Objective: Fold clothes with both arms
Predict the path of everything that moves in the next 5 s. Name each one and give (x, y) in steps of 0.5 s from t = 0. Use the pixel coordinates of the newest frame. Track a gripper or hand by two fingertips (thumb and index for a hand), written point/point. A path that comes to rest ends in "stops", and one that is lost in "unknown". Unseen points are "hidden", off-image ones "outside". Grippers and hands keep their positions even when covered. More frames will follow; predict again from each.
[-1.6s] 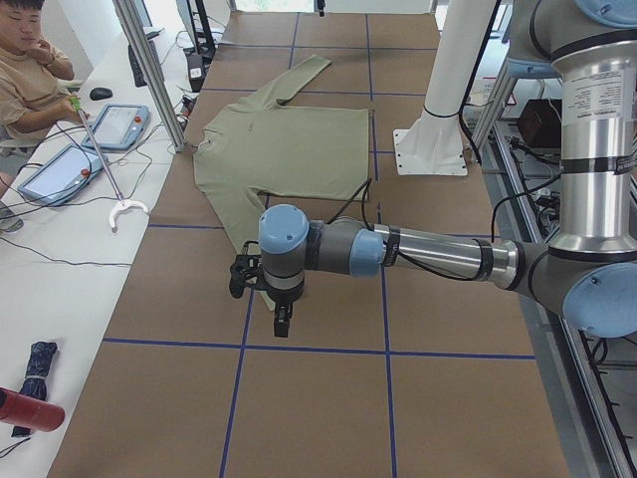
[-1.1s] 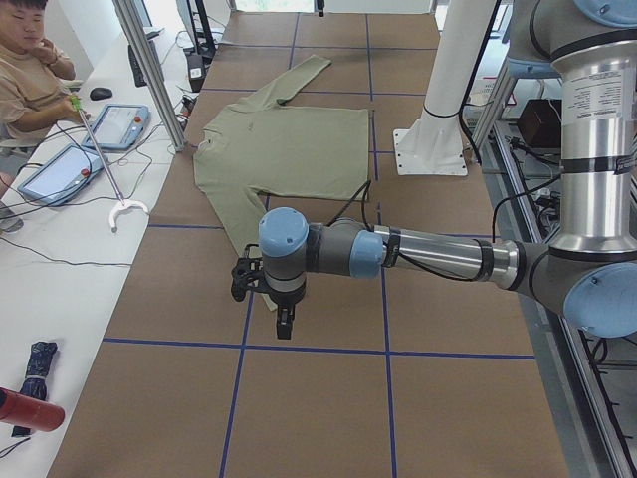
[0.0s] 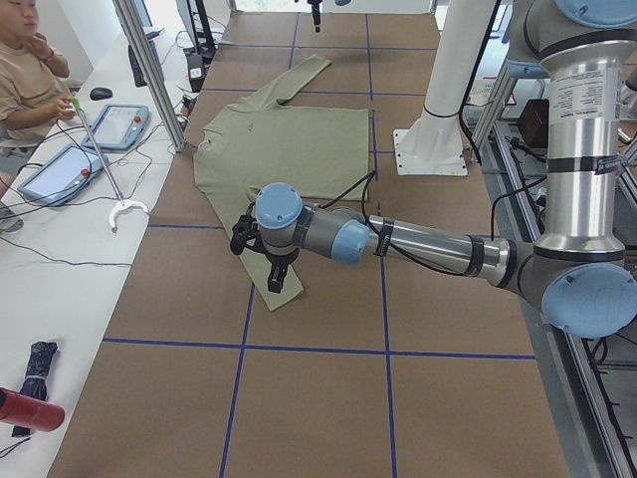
robot's left gripper: (278, 286)/(288, 254) (274, 279)/(283, 247) (271, 271)/(280, 239) (270, 269)/(280, 237) stops
robot's right gripper: (319, 33)/(318, 26) (310, 48)/(310, 41) (311, 55)/(313, 48) (316, 56)/(317, 50) (315, 57)/(316, 52) (313, 58)/(315, 54) (315, 58)/(316, 55) (315, 57)/(315, 57) (302, 55)/(302, 54) (270, 69)/(270, 69) (260, 104)/(260, 104)

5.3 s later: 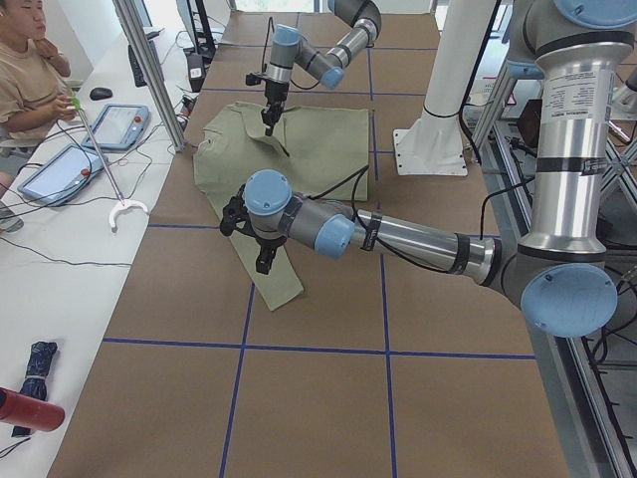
robot's left gripper: (267, 266)/(278, 235) (268, 266)/(279, 235) (271, 261)/(281, 231) (266, 274)/(274, 245) (262, 302)/(268, 274) (265, 311)/(271, 286) (268, 311)/(273, 288) (270, 311)/(274, 292) (271, 312)/(275, 295) (272, 311)/(275, 299) (268, 291)/(269, 290)
robot's right gripper: (269, 137)/(269, 137) (274, 154)/(274, 154) (261, 160)/(267, 157) (251, 124)/(264, 122) (262, 82)/(274, 81) (273, 64)/(284, 63) (277, 62)/(287, 61) (278, 62)/(288, 61) (278, 60)/(288, 59) stops

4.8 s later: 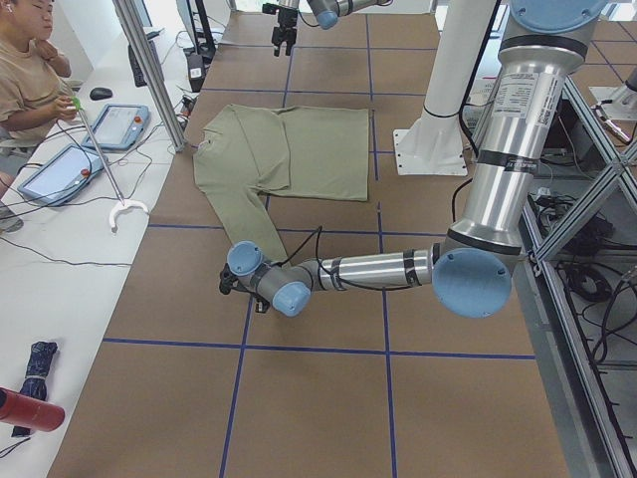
olive green long-sleeved shirt: (274, 166) (274, 163) (276, 158) (278, 154) stops
robot's left gripper: (270, 300)/(271, 298) (267, 267)/(267, 266) (253, 191)/(253, 190) (256, 114)/(256, 113) (278, 90)/(278, 90) (279, 90)/(278, 87) (292, 91)/(290, 74) (298, 112)/(297, 96) (306, 130)/(305, 112) (308, 138)/(306, 120) (308, 140)/(306, 122)
robot's right gripper: (278, 57)/(288, 57) (277, 55)/(288, 54) (279, 44)/(288, 43) (285, 40)/(293, 38) (285, 40)/(293, 37) (285, 39)/(293, 37) (286, 47)/(295, 45) (307, 73)/(318, 71) (346, 96)/(357, 90) (360, 107)/(370, 100) (360, 111)/(369, 105)

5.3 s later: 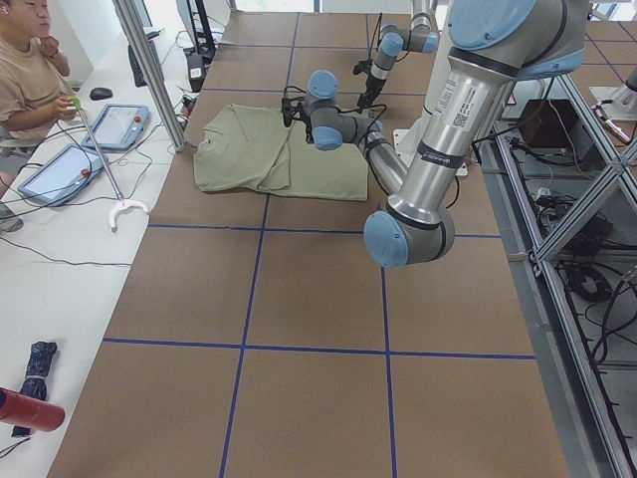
robot's left gripper: (308, 140)/(306, 123) (308, 140)/(306, 123) (308, 141)/(306, 123) (323, 158)/(320, 136) (354, 177)/(346, 158) (364, 192)/(356, 178) (366, 199)/(360, 187) (366, 200)/(361, 191) (366, 201)/(362, 192) (366, 201)/(362, 194) (364, 195)/(364, 195)

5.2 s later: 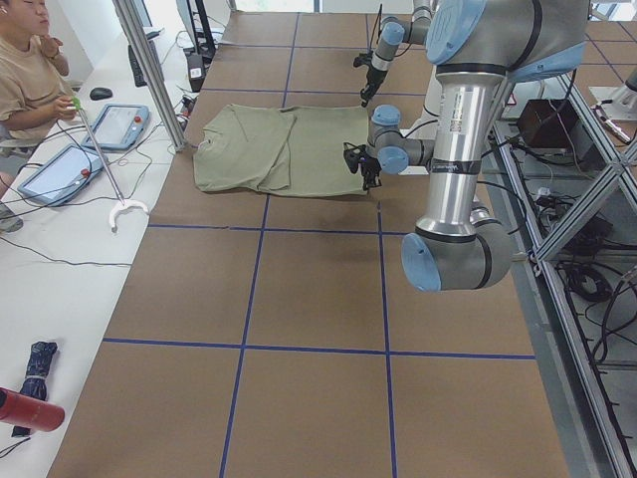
olive green long-sleeved shirt: (283, 149) (290, 147) (297, 144) (295, 144) (284, 147) (273, 150) (269, 150) stops
hand on the left: (40, 43)/(44, 36) (41, 43)/(45, 36) (43, 44)/(47, 36) (48, 43)/(54, 37) (57, 42)/(66, 40) (65, 40)/(77, 43) (73, 47)/(86, 49) (82, 56)/(93, 55) (86, 66)/(96, 63) (80, 74)/(88, 74) (74, 83)/(81, 85)
robot's left gripper: (365, 189)/(365, 189) (375, 173)/(375, 173) (393, 160)/(393, 160) (380, 150)/(380, 150) (326, 157)/(326, 157) (278, 168)/(278, 167) (248, 172)/(248, 172) (235, 180)/(235, 180) (233, 184)/(233, 183) (233, 187)/(232, 182) (225, 183)/(224, 175)
robot's right gripper: (364, 107)/(364, 107) (373, 98)/(373, 98) (382, 85)/(382, 85) (366, 80)/(366, 80) (322, 84)/(322, 84) (284, 83)/(284, 83) (265, 91)/(265, 91) (257, 95)/(257, 95) (255, 96)/(255, 96) (253, 96)/(253, 95) (252, 89)/(256, 85)

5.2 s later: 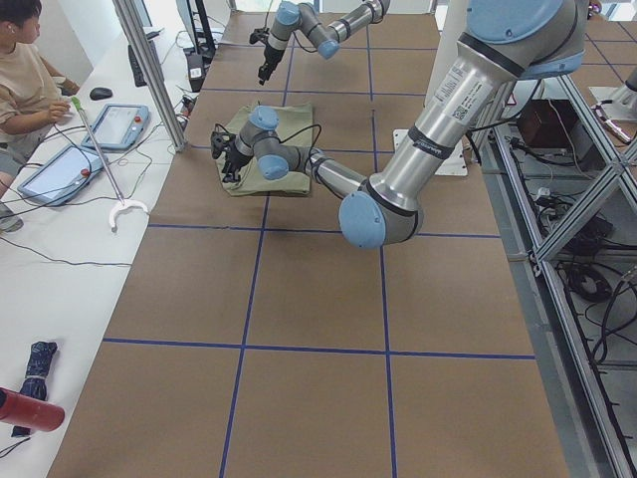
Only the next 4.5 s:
olive green long-sleeved shirt: (266, 150) (266, 150) (266, 150) (266, 150) (266, 150) (269, 149) (299, 139) (330, 129) (342, 125) (342, 126)
hand on the left: (72, 87)/(78, 90) (52, 69)/(59, 67) (31, 51)/(41, 45) (28, 46)/(35, 34) (24, 45)/(29, 36) (20, 44)/(24, 38) (22, 45)/(27, 38) stops
hand on the right: (63, 102)/(69, 107) (66, 95)/(72, 100) (68, 88)/(75, 94) stops
robot's left gripper: (225, 182)/(224, 173) (227, 182)/(227, 173) (228, 182)/(227, 173) (228, 180)/(227, 172) (228, 180)/(228, 171) (229, 181)/(228, 172) (250, 167)/(249, 158) (292, 148)/(288, 136) (309, 147)/(305, 135) (320, 151)/(315, 139)
robot's right gripper: (263, 85)/(268, 81) (289, 92)/(297, 88) (301, 102)/(310, 99) (305, 105)/(314, 101) (308, 107)/(313, 104) (310, 103)/(310, 103) (339, 94)/(340, 93) (394, 99)/(395, 99) (407, 99)/(410, 94) (364, 95)/(376, 86)

